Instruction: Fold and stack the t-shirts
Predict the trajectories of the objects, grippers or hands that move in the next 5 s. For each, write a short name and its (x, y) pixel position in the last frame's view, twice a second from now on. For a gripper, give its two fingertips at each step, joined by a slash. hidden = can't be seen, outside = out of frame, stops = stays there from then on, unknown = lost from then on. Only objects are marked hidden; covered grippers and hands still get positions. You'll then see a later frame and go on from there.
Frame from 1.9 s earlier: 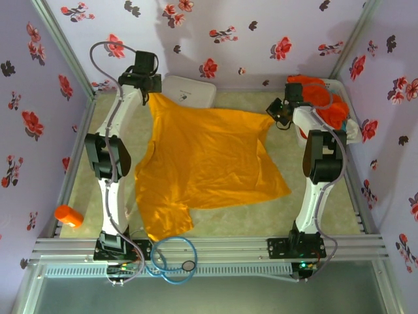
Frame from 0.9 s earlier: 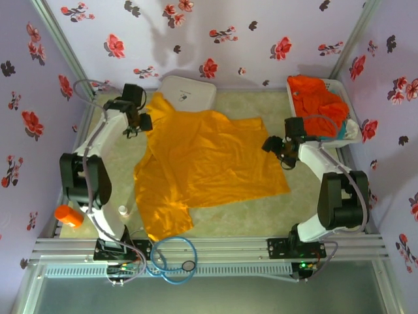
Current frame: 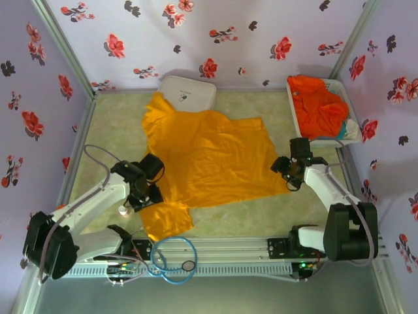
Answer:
orange-yellow t-shirt: (201, 164) (201, 164) (201, 164) (201, 163) (201, 163) (202, 159) (198, 137) (201, 115) (207, 130) (212, 164) (222, 182)
robot's left gripper: (145, 207)/(157, 202) (150, 229)/(160, 224) (152, 235)/(162, 230) (154, 236)/(164, 232) (158, 231)/(159, 231) (156, 216)/(156, 216) (142, 144)/(142, 144) (121, 75)/(121, 75) (97, 88)/(97, 88) (94, 87)/(94, 87) (137, 117)/(137, 117)
robot's right gripper: (277, 169)/(289, 178) (283, 176)/(295, 186) (283, 178)/(295, 188) (282, 184)/(295, 194) (283, 192)/(291, 198) (286, 192)/(286, 192) (287, 138)/(287, 138) (303, 85)/(303, 85) (328, 95)/(328, 95) (344, 112)/(344, 112) (298, 130)/(298, 130)

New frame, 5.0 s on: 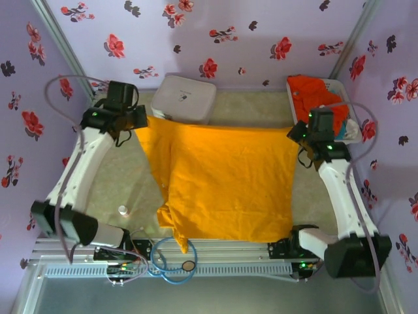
orange-yellow t-shirt: (222, 182) (218, 171) (220, 177) (222, 181) stops
robot's left gripper: (137, 117)/(137, 117) (154, 111)/(154, 111) (154, 127)/(154, 127) (158, 143)/(158, 143) (159, 155)/(159, 155) (160, 156)/(160, 156) (160, 156)/(160, 156) (161, 156)/(161, 156) (163, 157)/(163, 157) (162, 171)/(168, 169) (157, 182)/(166, 178)
robot's right gripper: (299, 130)/(299, 130) (291, 124)/(291, 124) (290, 135)/(290, 135) (290, 149)/(290, 149) (290, 156)/(290, 156) (290, 158)/(290, 158) (283, 154)/(292, 160) (226, 148)/(236, 152) (205, 156)/(212, 159) (218, 148)/(226, 151) (251, 153)/(261, 158)

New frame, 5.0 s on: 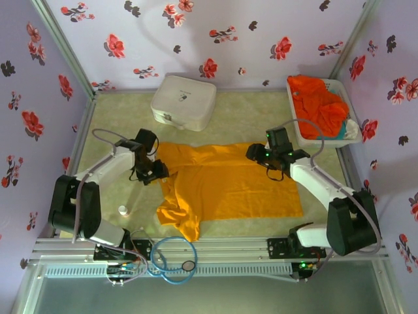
robot's left gripper: (157, 181)/(166, 178) (164, 189)/(169, 187) (162, 191)/(164, 190) (142, 191)/(144, 192) (133, 179)/(136, 179) (139, 165)/(145, 164) (148, 164)/(151, 163) (145, 162)/(152, 159) (151, 163)/(151, 163) (144, 151)/(144, 151) (139, 153)/(142, 153)
robot's right gripper: (250, 153)/(261, 158) (267, 164)/(278, 171) (271, 166)/(281, 173) (276, 169)/(286, 176) (280, 167)/(289, 175) (278, 166)/(288, 174) (278, 166)/(288, 174) (278, 166)/(288, 174) (278, 165)/(288, 173) (279, 161)/(288, 169) (280, 161)/(289, 169)

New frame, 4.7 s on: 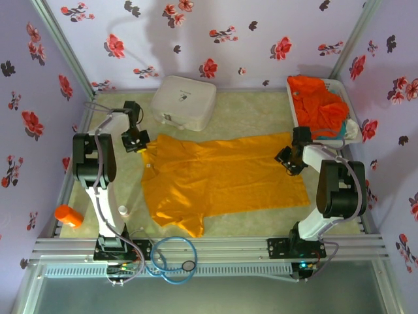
robot's left gripper: (142, 150)/(142, 150) (134, 155)/(141, 153) (164, 150)/(171, 151) (183, 163)/(188, 166) (187, 162)/(190, 163) (187, 162)/(191, 164) (185, 162)/(189, 164) (178, 168)/(182, 170) (169, 166)/(175, 168) (149, 175)/(157, 172) (153, 170)/(159, 168)

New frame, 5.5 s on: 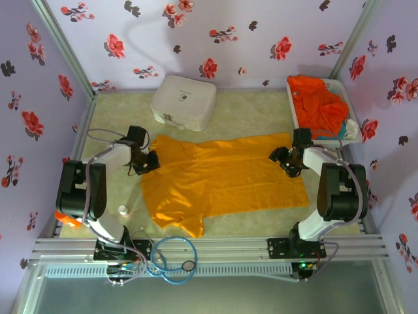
orange-yellow t-shirt: (219, 179) (219, 179) (220, 179) (220, 180) (221, 181) (221, 181) (221, 181) (221, 181) (215, 178) (208, 173) (206, 171)
robot's left gripper: (156, 168)/(157, 168) (157, 165)/(157, 165) (160, 171)/(160, 171) (160, 180)/(160, 180) (159, 189)/(160, 188) (140, 172)/(147, 167) (146, 150)/(150, 147) (149, 149)/(153, 146) (148, 146)/(148, 146) (137, 134)/(137, 134) (131, 136)/(139, 133)
robot's right gripper: (273, 160)/(283, 169) (274, 160)/(284, 170) (275, 161)/(285, 170) (275, 161)/(286, 170) (276, 160)/(286, 170) (276, 159)/(286, 169) (273, 144)/(284, 153) (271, 136)/(282, 145) (272, 136)/(283, 143) (271, 135)/(283, 142) (264, 140)/(280, 149)

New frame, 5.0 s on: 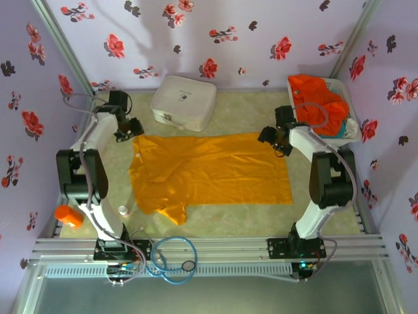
orange-yellow t-shirt: (206, 171) (206, 171) (206, 171) (206, 171) (206, 171) (206, 167) (206, 162) (206, 158) stops
robot's left gripper: (131, 137)/(139, 133) (136, 177)/(146, 172) (140, 211)/(150, 205) (143, 214)/(152, 208) (150, 207)/(150, 207) (149, 186)/(149, 186) (143, 168)/(143, 168) (142, 151)/(142, 151) (139, 153)/(145, 149) (143, 171)/(152, 166) (156, 178)/(163, 173)
robot's right gripper: (264, 140)/(280, 149) (273, 171)/(289, 180) (281, 190)/(293, 199) (281, 195)/(289, 201) (284, 193)/(284, 193) (285, 180)/(285, 180) (284, 168)/(284, 168) (283, 158)/(283, 158) (279, 150)/(286, 160) (273, 157)/(283, 171) (272, 159)/(282, 172)

